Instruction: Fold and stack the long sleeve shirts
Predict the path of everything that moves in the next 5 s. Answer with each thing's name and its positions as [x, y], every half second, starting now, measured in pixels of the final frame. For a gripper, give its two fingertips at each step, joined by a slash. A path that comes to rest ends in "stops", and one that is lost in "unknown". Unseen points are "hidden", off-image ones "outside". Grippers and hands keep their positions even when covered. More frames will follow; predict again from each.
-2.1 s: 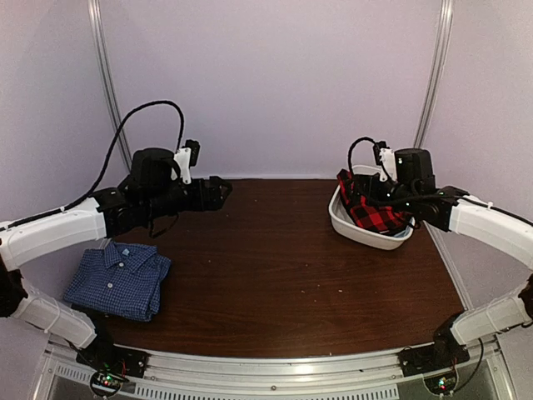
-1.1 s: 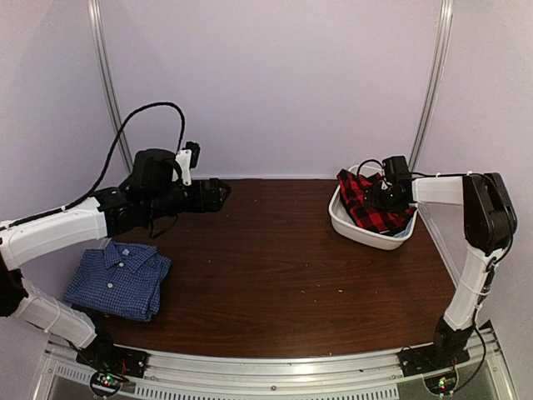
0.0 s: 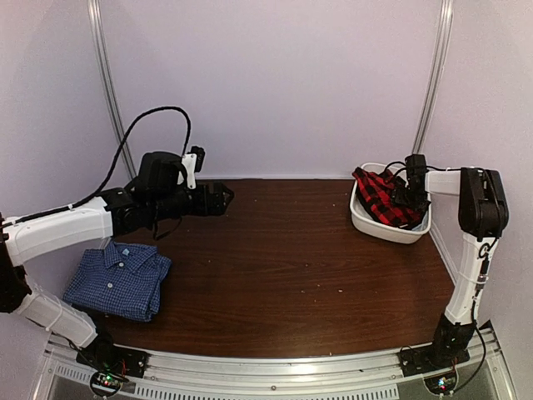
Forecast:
red and black plaid shirt: [387, 199] [387, 199] [387, 199] [389, 197] [389, 179] [378, 158] [328, 180] [291, 259] [289, 272] [293, 269] [295, 268]
robot's left gripper: [203, 194]/[232, 194] [203, 194]/[233, 195] [204, 194]/[233, 195] [204, 194]/[233, 195] [204, 194]/[233, 195] [204, 194]/[233, 194] [202, 194]/[231, 193] [158, 212]/[184, 198] [178, 236]/[202, 226] [200, 288]/[225, 284] [216, 298]/[232, 295]
robot's right gripper: [396, 200]/[415, 205] [404, 198]/[406, 198] [394, 200]/[410, 204] [402, 195]/[402, 195] [405, 148]/[405, 148] [383, 105]/[383, 105] [337, 93]/[338, 93] [237, 234]/[239, 233] [243, 225]/[265, 211] [298, 248]/[320, 235] [308, 255]/[313, 253]

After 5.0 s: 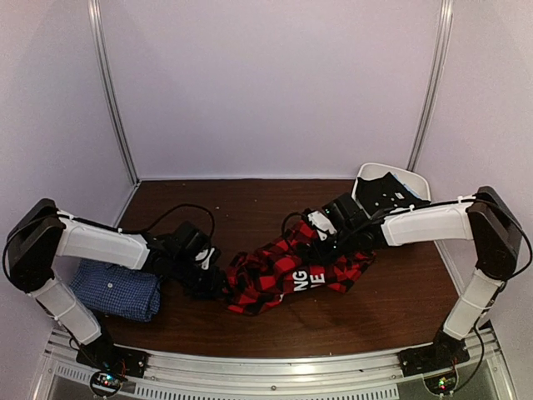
red and black plaid shirt: [296, 267] [304, 256] [299, 249] [297, 253] [297, 252] [297, 251] [294, 253] [286, 259] stops
robot's left gripper: [218, 297]/[232, 294] [235, 240]/[237, 240] [249, 197]/[258, 192] [204, 183]/[222, 172] [203, 234]/[221, 224] [219, 258]/[236, 252] [231, 251]/[233, 250] [233, 228]/[235, 228] [219, 211]/[235, 207] [244, 242]/[264, 243] [276, 273]/[299, 281]
robot's right gripper: [309, 255]/[312, 253] [315, 254]/[315, 254] [245, 258]/[245, 258] [215, 241]/[227, 240] [272, 213]/[291, 211] [314, 246]/[335, 241] [333, 268]/[350, 263] [301, 311]/[318, 301] [298, 267]/[320, 262] [322, 248]/[343, 247] [327, 254]/[347, 253]

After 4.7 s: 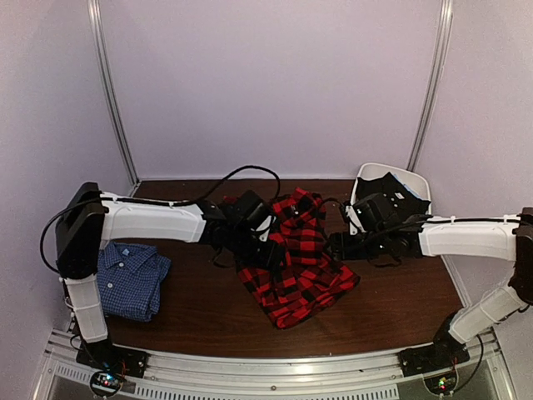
red and black plaid shirt: [287, 256] [287, 256] [287, 256] [288, 256] [288, 256] [287, 256] [288, 256] [283, 253] [279, 238] [268, 233] [265, 235]
robot's left gripper: [264, 262]/[285, 266] [277, 269]/[299, 276] [275, 270]/[282, 273] [270, 253]/[276, 255] [268, 260]/[290, 267] [271, 253]/[289, 259] [271, 256]/[274, 257] [227, 221]/[227, 221] [151, 156]/[151, 156] [125, 167]/[125, 167] [145, 180]/[151, 179]
robot's right gripper: [325, 249]/[345, 248] [327, 255]/[347, 254] [325, 259]/[344, 257] [324, 272]/[341, 269] [326, 273]/[326, 273] [325, 267]/[325, 267] [327, 259]/[328, 259] [352, 217]/[353, 217] [404, 138]/[405, 138] [424, 114]/[425, 114] [391, 141]/[399, 143]

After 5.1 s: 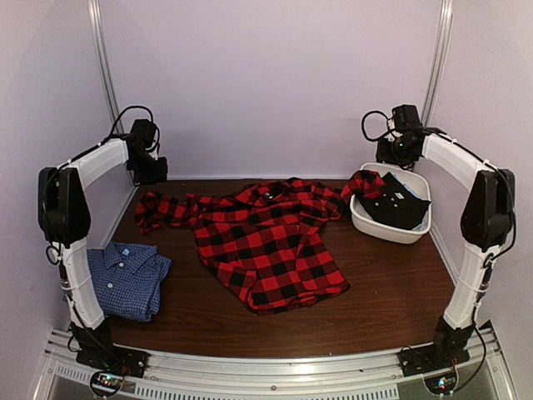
red and black plaid shirt: [264, 236] [264, 236] [264, 236] [264, 236] [263, 239] [261, 242] [261, 242] [263, 244] [264, 248] [266, 251] [268, 259]
robot's left gripper: [155, 182]/[166, 180] [204, 213]/[219, 214] [242, 248]/[259, 252] [249, 271]/[261, 274] [208, 298]/[214, 300] [204, 297]/[211, 298] [229, 295]/[234, 296] [222, 303]/[226, 304] [220, 305]/[225, 305] [212, 316]/[216, 316] [197, 327]/[201, 328]
robot's right gripper: [378, 155]/[391, 157] [348, 193]/[366, 193] [324, 239]/[342, 236] [318, 242]/[336, 239] [315, 252]/[333, 248] [301, 277]/[318, 270] [298, 291]/[312, 283] [302, 288]/[308, 285] [317, 277]/[317, 277] [359, 292]/[359, 292] [367, 322]/[367, 322]

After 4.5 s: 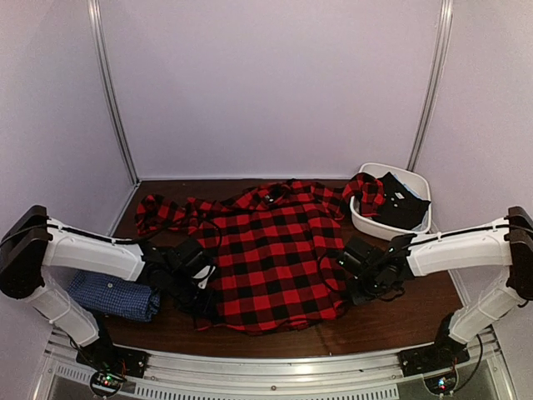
red and black plaid shirt: [266, 252] [268, 259] [270, 266] stops
robot's left gripper: [211, 317]/[215, 317] [196, 327]/[200, 328] [231, 256]/[239, 256] [248, 234]/[260, 234] [229, 215]/[241, 213] [217, 202]/[227, 198] [229, 197]/[241, 195] [258, 210]/[271, 213] [257, 216]/[273, 221] [263, 216]/[264, 216] [251, 196]/[251, 196]
robot's right gripper: [359, 293]/[359, 293] [367, 322]/[367, 322] [334, 279]/[353, 276] [311, 246]/[329, 246] [301, 249]/[318, 249] [303, 259]/[320, 259] [305, 260]/[321, 259] [311, 248]/[329, 247] [314, 249]/[334, 248] [319, 249]/[338, 248] [320, 249]/[339, 248]

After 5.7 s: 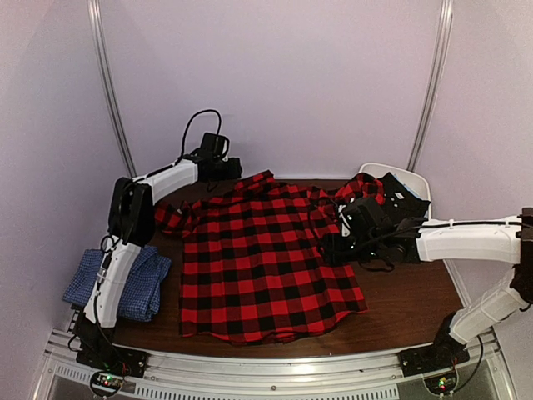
robot's left gripper: [227, 173]/[241, 171] [232, 188]/[241, 187] [242, 211]/[249, 211] [242, 241]/[250, 241] [239, 241]/[248, 242] [260, 205]/[268, 205] [226, 175]/[239, 172] [210, 171]/[224, 167] [140, 208]/[154, 201] [140, 216]/[150, 210] [148, 208]/[148, 208]
robot's right gripper: [318, 248]/[338, 247] [311, 256]/[330, 255] [306, 278]/[324, 273] [319, 304]/[339, 298] [334, 322]/[356, 315] [316, 287]/[340, 283] [309, 283]/[333, 280] [306, 277]/[330, 274] [303, 264]/[327, 261] [302, 261]/[325, 257] [302, 260]/[324, 257]

